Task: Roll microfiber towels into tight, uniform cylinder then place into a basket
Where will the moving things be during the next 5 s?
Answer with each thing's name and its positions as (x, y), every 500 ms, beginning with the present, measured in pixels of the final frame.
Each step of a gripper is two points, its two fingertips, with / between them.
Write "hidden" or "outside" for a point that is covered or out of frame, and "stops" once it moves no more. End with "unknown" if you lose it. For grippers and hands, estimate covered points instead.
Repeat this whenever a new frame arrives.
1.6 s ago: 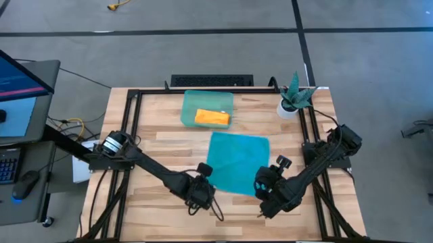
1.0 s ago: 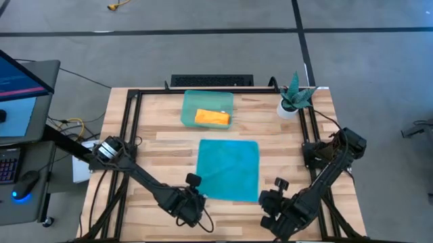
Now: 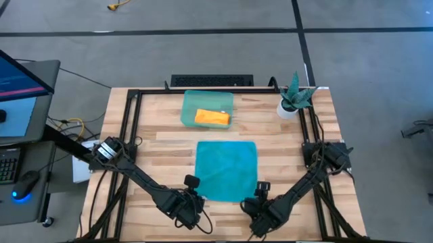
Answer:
teal microfiber towel: (226, 171) (227, 173) (228, 176) (228, 184) (225, 185) (227, 180) stops
robot's left gripper: (197, 196)/(197, 196) (197, 196)/(197, 196) (196, 197)/(196, 197) (194, 198)/(194, 198) (192, 188)/(192, 188) (198, 167)/(198, 167) (201, 160)/(201, 160) (202, 162)/(202, 163) (199, 167)/(200, 171) (194, 171)/(194, 175) (181, 173)/(182, 177)
robot's right gripper: (253, 205)/(254, 194) (252, 199)/(253, 195) (254, 207)/(254, 207) (247, 219)/(247, 219) (248, 212)/(248, 212) (254, 191)/(254, 190) (257, 185)/(257, 184) (256, 183)/(256, 182) (253, 181)/(255, 178) (258, 176)/(262, 171) (244, 170)/(248, 164)

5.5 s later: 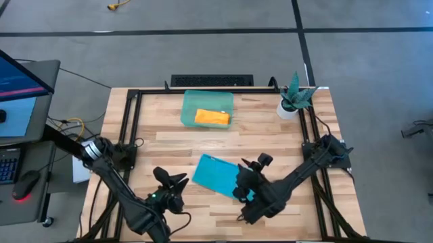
teal microfiber towel: (226, 179) (226, 179) (226, 179) (226, 179) (227, 179) (227, 175) (226, 167) (226, 165) (226, 169) (225, 174) (225, 176)
robot's left gripper: (186, 173)/(188, 177) (174, 148)/(176, 152) (177, 146)/(179, 151) (199, 165)/(199, 170) (204, 168)/(204, 173) (206, 170)/(206, 174) (205, 143)/(207, 146) (205, 146)/(206, 150) (191, 144)/(193, 148) (191, 145)/(193, 148) (195, 153)/(197, 157)
robot's right gripper: (238, 164)/(242, 158) (242, 159)/(246, 154) (255, 151)/(259, 146) (247, 169)/(250, 164) (236, 177)/(238, 172) (236, 178)/(238, 173) (236, 175)/(238, 170) (229, 166)/(232, 162) (231, 162)/(233, 158) (238, 171)/(242, 169) (224, 178)/(227, 173)

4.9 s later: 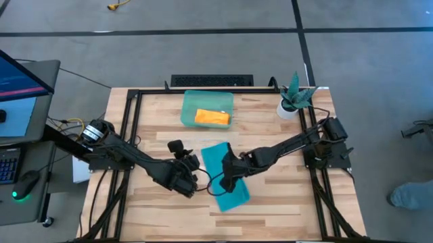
teal microfiber towel: (225, 176) (225, 176) (225, 176) (225, 176) (223, 175) (219, 173) (216, 171) (216, 171) (216, 171) (211, 177) (210, 178)
robot's left gripper: (193, 150)/(194, 154) (203, 166)/(203, 170) (217, 175)/(217, 180) (214, 172)/(213, 176) (215, 169)/(215, 174) (211, 163)/(211, 167) (207, 166)/(206, 170) (214, 186)/(213, 191) (215, 190)/(213, 194) (204, 196)/(201, 200) (199, 199)/(197, 203)
robot's right gripper: (225, 178)/(228, 174) (236, 177)/(239, 172) (244, 179)/(247, 174) (242, 173)/(245, 168) (242, 172)/(245, 167) (242, 172)/(245, 167) (242, 172)/(245, 167) (242, 172)/(245, 167) (242, 168)/(245, 163) (242, 168)/(245, 163) (235, 176)/(237, 170)

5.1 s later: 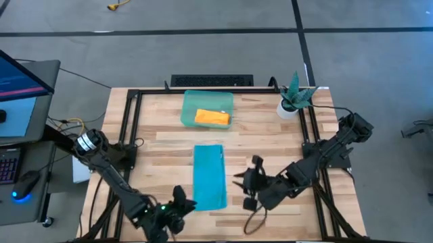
teal microfiber towel: (210, 178) (210, 178) (210, 178) (210, 178) (210, 178) (210, 178) (210, 178) (210, 180) (211, 182) (204, 198) (205, 192)
robot's left gripper: (197, 202)/(196, 206) (187, 214)/(186, 219) (186, 209)/(185, 214) (191, 208)/(190, 212) (195, 205)/(193, 211) (198, 205)/(195, 214) (199, 202)/(197, 210) (198, 206)/(198, 207) (193, 209)/(193, 209) (187, 220)/(187, 220) (189, 195)/(189, 196)
robot's right gripper: (233, 182)/(234, 176) (226, 205)/(226, 198) (222, 207)/(221, 200) (218, 210)/(216, 202) (216, 215)/(214, 205) (217, 215)/(214, 205) (219, 210)/(218, 200) (219, 206)/(219, 204) (217, 212)/(217, 212) (214, 224)/(214, 223) (213, 197)/(213, 197)

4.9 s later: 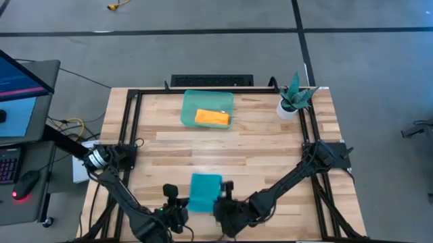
robot's left gripper: (188, 200)/(188, 200) (187, 183)/(187, 183) (191, 182)/(191, 182) (191, 182)/(192, 188) (188, 187)/(189, 194) (192, 199)/(191, 206) (196, 197)/(195, 204) (201, 192)/(200, 199) (199, 191)/(199, 196) (199, 195)/(199, 200) (192, 203)/(191, 208)
robot's right gripper: (214, 204)/(214, 204) (212, 187)/(212, 186) (215, 183)/(215, 183) (214, 187)/(216, 181) (216, 190)/(218, 180) (223, 210)/(222, 200) (216, 211)/(215, 202) (213, 206)/(213, 203) (221, 203)/(221, 202) (227, 204)/(226, 203) (224, 209)/(224, 208)

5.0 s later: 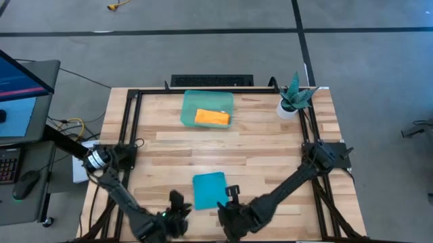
robot's left gripper: (192, 203)/(191, 208) (189, 214)/(189, 218) (197, 212)/(195, 217) (199, 207)/(198, 212) (200, 203)/(199, 208) (200, 203)/(199, 207) (196, 205)/(196, 206) (191, 208)/(191, 208) stops
robot's right gripper: (224, 209)/(224, 208) (224, 210)/(224, 209) (225, 214)/(224, 208) (224, 213)/(223, 206) (227, 207)/(226, 200) (224, 203)/(224, 200) (223, 207)/(223, 206) (220, 215)/(220, 215) (219, 221)/(219, 221) (219, 213)/(219, 213) (214, 202)/(214, 201)

